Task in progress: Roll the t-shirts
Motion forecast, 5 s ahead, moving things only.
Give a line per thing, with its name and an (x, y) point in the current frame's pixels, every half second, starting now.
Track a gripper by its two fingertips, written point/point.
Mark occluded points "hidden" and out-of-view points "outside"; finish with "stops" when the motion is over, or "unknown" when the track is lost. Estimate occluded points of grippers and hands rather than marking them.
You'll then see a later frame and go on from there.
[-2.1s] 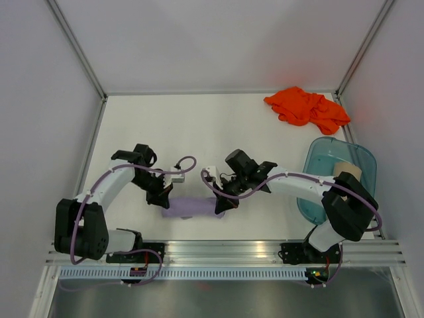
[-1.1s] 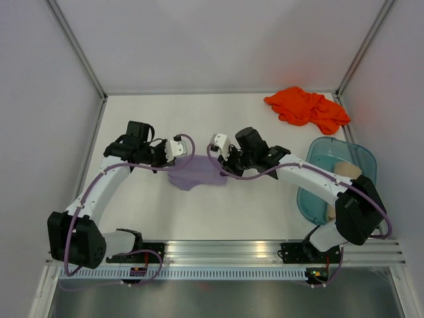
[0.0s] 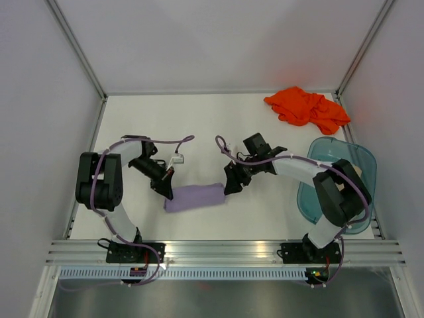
purple t-shirt: (195, 197) (195, 195) (194, 192) (193, 189) (193, 191) (196, 202) (200, 194) (204, 189) stops
robot's left gripper: (173, 198)/(173, 198) (173, 196)/(173, 196) (173, 193)/(173, 193) (173, 192)/(173, 193) (168, 182)/(170, 186) (167, 174)/(168, 180) (174, 162)/(176, 177) (182, 176)/(183, 185) (183, 180)/(184, 182) stops
robot's right gripper: (225, 193)/(229, 186) (205, 208)/(205, 190) (205, 207)/(204, 188) (202, 196)/(203, 185) (200, 187)/(200, 185) (209, 203)/(209, 202) (211, 196)/(212, 196) (211, 193)/(213, 192) (211, 185)/(219, 177) (200, 191)/(209, 173) (197, 189)/(208, 172)

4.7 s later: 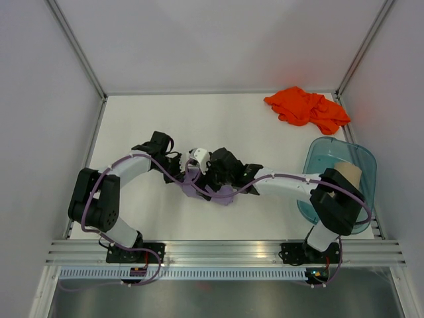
purple t-shirt: (207, 188) (205, 189) (204, 190) (202, 190) (205, 187) (215, 184) (228, 176) (267, 156) (318, 155) (327, 175) (315, 177)
robot's left gripper: (183, 178)/(184, 181) (182, 180)/(182, 182) (177, 178)/(179, 187) (167, 165)/(171, 179) (166, 163)/(171, 177) (186, 176)/(187, 185) (206, 169)/(206, 173) (203, 137)/(208, 146) (191, 142)/(198, 150) (180, 151)/(188, 159) (178, 148)/(186, 156)
robot's right gripper: (197, 193)/(207, 175) (199, 190)/(210, 173) (200, 194)/(210, 177) (203, 198)/(214, 182) (205, 193)/(208, 189) (219, 185)/(222, 182) (223, 184)/(226, 181) (255, 153)/(260, 152) (321, 152)/(327, 154) (336, 171)/(342, 172) (309, 175)/(315, 175)

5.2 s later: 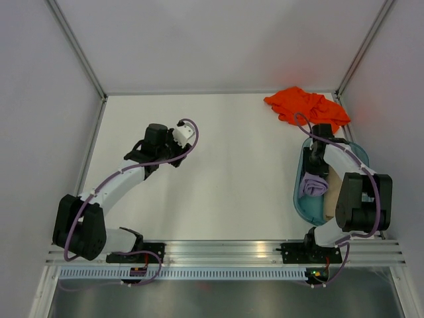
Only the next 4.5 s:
robot's left gripper: (178, 147)/(186, 156) (177, 146)/(186, 155) (176, 144)/(185, 153) (176, 144)/(185, 153) (175, 144)/(185, 154) (175, 145)/(185, 154) (174, 148)/(184, 158) (174, 146)/(184, 156) (165, 145)/(181, 155) (117, 158)/(139, 159)
robot's right gripper: (305, 176)/(315, 177) (303, 176)/(319, 180) (308, 168)/(327, 173) (312, 154)/(327, 159) (308, 151)/(318, 154) (315, 152)/(331, 161) (307, 184)/(318, 193) (308, 187)/(323, 196) (315, 145)/(338, 154) (346, 147)/(367, 159)

